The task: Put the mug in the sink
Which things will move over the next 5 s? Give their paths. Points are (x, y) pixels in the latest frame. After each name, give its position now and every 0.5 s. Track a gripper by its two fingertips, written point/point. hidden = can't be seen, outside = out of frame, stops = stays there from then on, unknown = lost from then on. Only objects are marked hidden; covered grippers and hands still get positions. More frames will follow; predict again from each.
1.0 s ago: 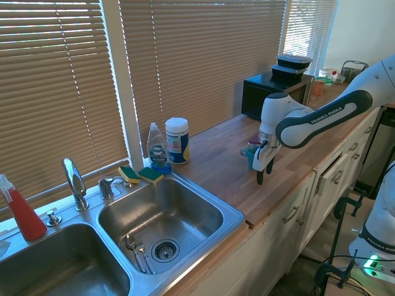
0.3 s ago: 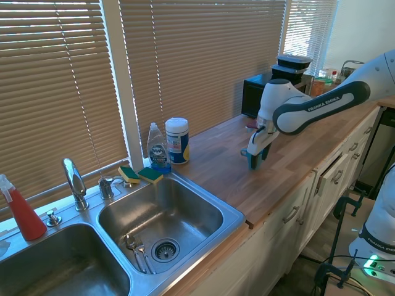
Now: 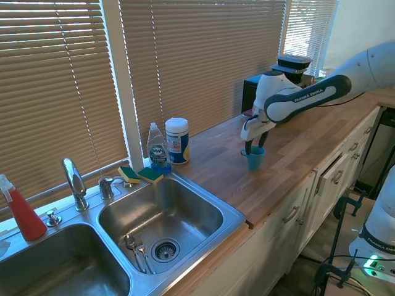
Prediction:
teal mug: (254, 158) (254, 158) (254, 158) (255, 158) (247, 159) (226, 163) (205, 167) (184, 190) (174, 214) (172, 224) (171, 226)
gripper: (259, 148)/(248, 155) (254, 157)/(243, 164) (254, 159)/(243, 166) (251, 162)/(246, 166) (248, 163)/(248, 164) (240, 159)/(240, 159) (203, 170)/(203, 170) (174, 199)/(174, 199) (169, 223)/(169, 223) (168, 234)/(167, 234) (166, 234)/(166, 234)

